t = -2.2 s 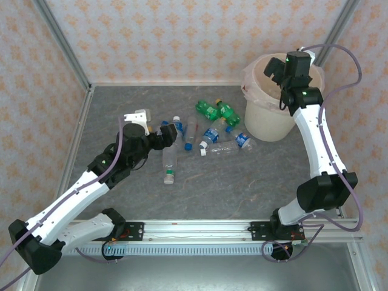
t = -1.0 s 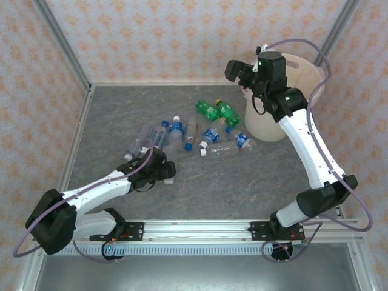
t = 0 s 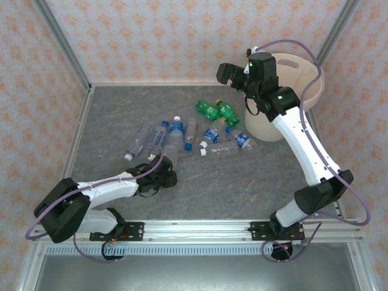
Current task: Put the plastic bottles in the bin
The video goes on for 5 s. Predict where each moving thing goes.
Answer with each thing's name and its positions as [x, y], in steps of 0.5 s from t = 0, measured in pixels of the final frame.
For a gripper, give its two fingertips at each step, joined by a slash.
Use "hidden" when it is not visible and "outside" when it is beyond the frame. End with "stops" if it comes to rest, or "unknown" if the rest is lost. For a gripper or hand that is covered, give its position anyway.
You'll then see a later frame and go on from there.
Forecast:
clear bottle with green neck band: [170, 163] [171, 152] [174, 132] [175, 124] [178, 121] [186, 115] [204, 101] [234, 90] [274, 78] [288, 85] hidden
robot's left gripper: [165, 179]/[173, 178] [168, 167]/[175, 167] [172, 150]/[179, 150] [175, 140]/[182, 141] [177, 141]/[184, 141] [171, 139]/[188, 141] [160, 134]/[181, 133] [158, 134]/[179, 133] [157, 136]/[178, 134] [156, 137]/[177, 134] [148, 140]/[170, 135]
robot's right gripper: [222, 70]/[246, 76] [213, 72]/[234, 78] [197, 81]/[212, 85] [173, 107]/[186, 109] [170, 111]/[180, 112] [171, 109]/[179, 110] [197, 88]/[206, 91] [264, 49]/[272, 57] [301, 53]/[310, 62] [294, 55]/[313, 72] [275, 57]/[294, 71]

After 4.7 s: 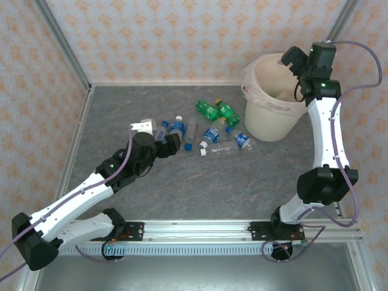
unlabelled clear bottle with white cap: hidden [138, 142] [138, 142] [139, 142] [140, 142] [140, 141] [140, 141] [142, 139] [150, 120] [174, 111] [184, 111]
robot's left gripper: [154, 138]/[176, 135] [140, 140]/[161, 134] [128, 142]/[147, 137] [123, 148]/[139, 143] [126, 148]/[142, 143] [131, 151]/[147, 146] [134, 150]/[144, 147] [136, 146]/[146, 143] [148, 130]/[158, 129] [172, 123]/[182, 125] [178, 124]/[188, 126]
robot's right gripper: [291, 55]/[309, 72] [265, 58]/[285, 71] [242, 64]/[263, 74] [234, 67]/[255, 76] [229, 71]/[250, 79] [229, 71]/[249, 79] [228, 72]/[249, 79] [227, 72]/[248, 80] [215, 70]/[234, 77] [187, 89]/[202, 93] [178, 97]/[191, 101]

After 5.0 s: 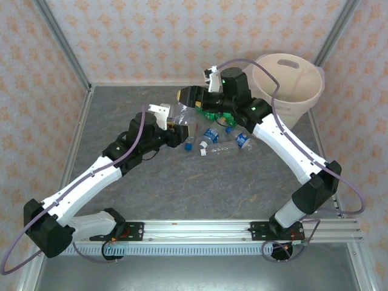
unlabelled clear bottle with white cap: [184, 112] [190, 108] [216, 95] [254, 81] [282, 77] [287, 87] [276, 94] hidden hidden hidden hidden
robot's left gripper: [178, 125]/[188, 127] [181, 121]/[191, 124] [173, 118]/[192, 122] [163, 113]/[184, 116] [163, 114]/[184, 116] [162, 117]/[184, 119] [165, 119]/[187, 121] [158, 127]/[178, 125] [144, 137]/[161, 133] [149, 141]/[163, 139] [152, 140]/[167, 139]
robot's right gripper: [178, 97]/[192, 100] [178, 100]/[187, 103] [185, 94]/[194, 97] [250, 61]/[258, 69] [302, 53]/[309, 64] [303, 57]/[313, 74] [296, 57]/[310, 77] [250, 61]/[267, 74] [219, 66]/[240, 72] [217, 69]/[238, 75] [219, 70]/[240, 76]

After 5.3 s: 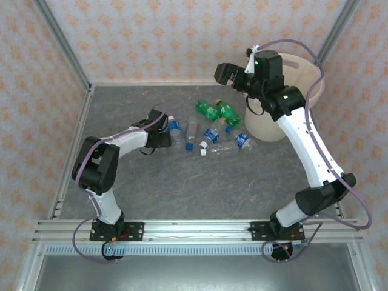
soda water bottle with blue cap and pale label: [161, 135] [159, 126] [164, 116] [176, 108] [182, 108] [186, 109] [202, 99] [237, 85] [288, 71] [289, 81] hidden
robot's left gripper: [155, 142]/[166, 141] [153, 135]/[163, 135] [159, 124]/[170, 125] [170, 118]/[180, 121] [178, 119]/[188, 122] [180, 119]/[190, 123] [171, 115]/[193, 122] [164, 112]/[187, 118] stops
robot's right gripper: [219, 71]/[240, 77] [217, 73]/[238, 79] [209, 72]/[229, 77] [196, 79]/[207, 81] [184, 88]/[193, 90] [184, 89]/[189, 90] [193, 83]/[197, 84] [264, 54]/[268, 58] [309, 53]/[314, 58] [309, 60]/[315, 65] [291, 57]/[311, 73]

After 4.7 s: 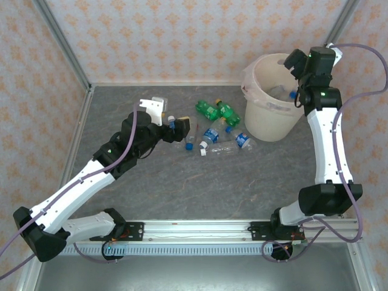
blue-label bottle with white cap: [175, 132] [175, 132] [175, 132] [176, 132] [176, 132] [178, 132] [178, 131] [175, 132] [173, 121] [182, 113] [188, 112]
robot's left gripper: [164, 113]/[187, 118] [162, 116]/[186, 118] [161, 128]/[180, 127] [163, 139]/[181, 137] [167, 139]/[183, 137] [165, 142]/[180, 141] [167, 138]/[182, 137] [169, 139]/[180, 139] [166, 133]/[177, 132] [178, 121]/[190, 123] [184, 118]/[195, 121]
robot's right gripper: [297, 57]/[317, 73] [284, 56]/[304, 71] [256, 53]/[278, 65] [252, 54]/[274, 65] [252, 55]/[274, 65] [251, 55]/[274, 66] [251, 56]/[274, 66] [252, 56]/[275, 66] [244, 60]/[266, 70] [212, 70]/[233, 76] [201, 75]/[213, 79]

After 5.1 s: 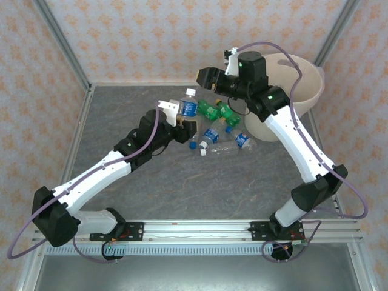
blue-label bottle with white cap: [189, 112] [188, 111] [187, 111] [205, 101] [230, 92] [265, 84] [286, 84] [285, 94] [286, 97] hidden hidden
robot's left gripper: [184, 118]/[195, 121] [182, 117]/[194, 120] [183, 117]/[194, 121] [175, 114]/[196, 119] [172, 112]/[193, 117] [169, 113]/[191, 117] [167, 117]/[189, 121] [167, 119]/[189, 123] [175, 127]/[194, 130] [174, 134]/[190, 135] [184, 130]/[198, 130]
robot's right gripper: [197, 76]/[208, 80] [182, 89]/[189, 91] [183, 89]/[188, 90] [191, 83]/[196, 85] [258, 57]/[262, 61] [303, 54]/[307, 59] [302, 59]/[307, 63] [287, 56]/[307, 72] [265, 56]/[286, 69] [251, 57]/[272, 69] [246, 59]/[267, 71]

